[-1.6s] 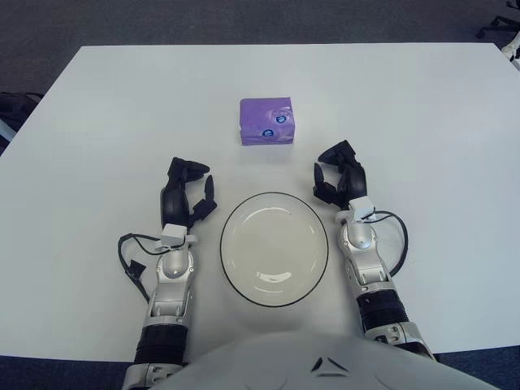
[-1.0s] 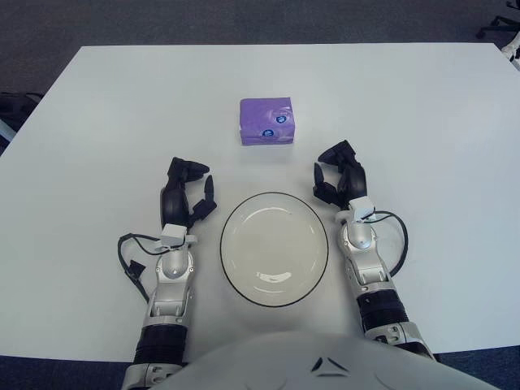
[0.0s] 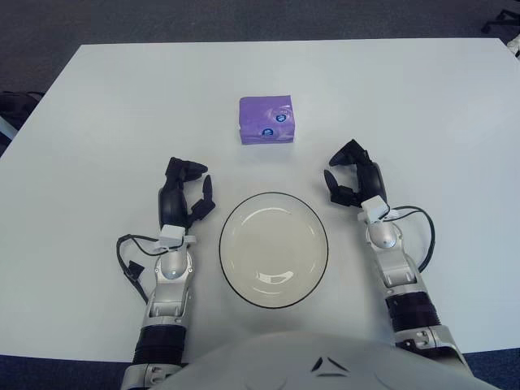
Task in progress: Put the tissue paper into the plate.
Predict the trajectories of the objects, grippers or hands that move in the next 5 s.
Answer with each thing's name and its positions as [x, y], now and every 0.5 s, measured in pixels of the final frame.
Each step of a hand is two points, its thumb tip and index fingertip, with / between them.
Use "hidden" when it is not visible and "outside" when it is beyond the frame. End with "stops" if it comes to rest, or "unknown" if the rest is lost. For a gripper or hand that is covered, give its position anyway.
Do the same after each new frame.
purple tissue pack: [266, 119] [266, 119] [265, 119] [265, 119] [265, 119] [265, 119] [261, 118] [257, 117] [255, 116] [259, 122] [265, 130]
right robot hand: [325, 170]/[329, 164] [315, 155]/[313, 131] [305, 140]/[298, 97] [292, 132]/[277, 78] [284, 137]/[260, 83] [278, 145]/[246, 94] [272, 147]/[236, 97] [266, 149]/[229, 100] [260, 152]/[226, 104] [257, 153]/[232, 111] [257, 150]/[238, 120]

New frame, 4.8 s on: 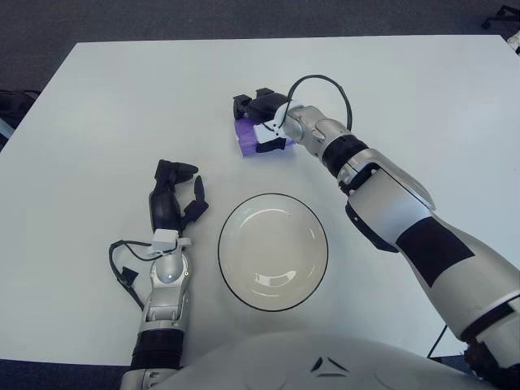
purple tissue pack: [264, 129] [266, 132] [268, 135] [266, 133] [258, 125] [249, 117] [251, 133] [277, 194] [315, 234] [322, 251] [318, 247]
right robot hand: [256, 149]/[237, 119] [259, 151]/[238, 121] [263, 153]/[240, 124] [266, 150]/[241, 120] [268, 140]/[242, 108] [270, 130]/[243, 95] [281, 143]/[249, 110] [312, 196]/[270, 178] [353, 226]/[305, 224] [363, 245]/[319, 251] [362, 257]/[307, 248]

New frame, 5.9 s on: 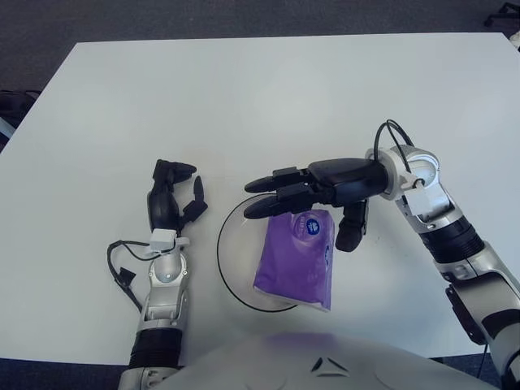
right robot hand: [343, 249]/[244, 214] [340, 242]/[244, 199] [345, 216]/[276, 159] [347, 194]/[303, 134] [341, 182]/[317, 132] [344, 167]/[331, 154] [344, 161]/[333, 156] [344, 154]/[334, 150] [337, 151]/[332, 148] [335, 151]/[332, 147] [333, 150]/[332, 146]

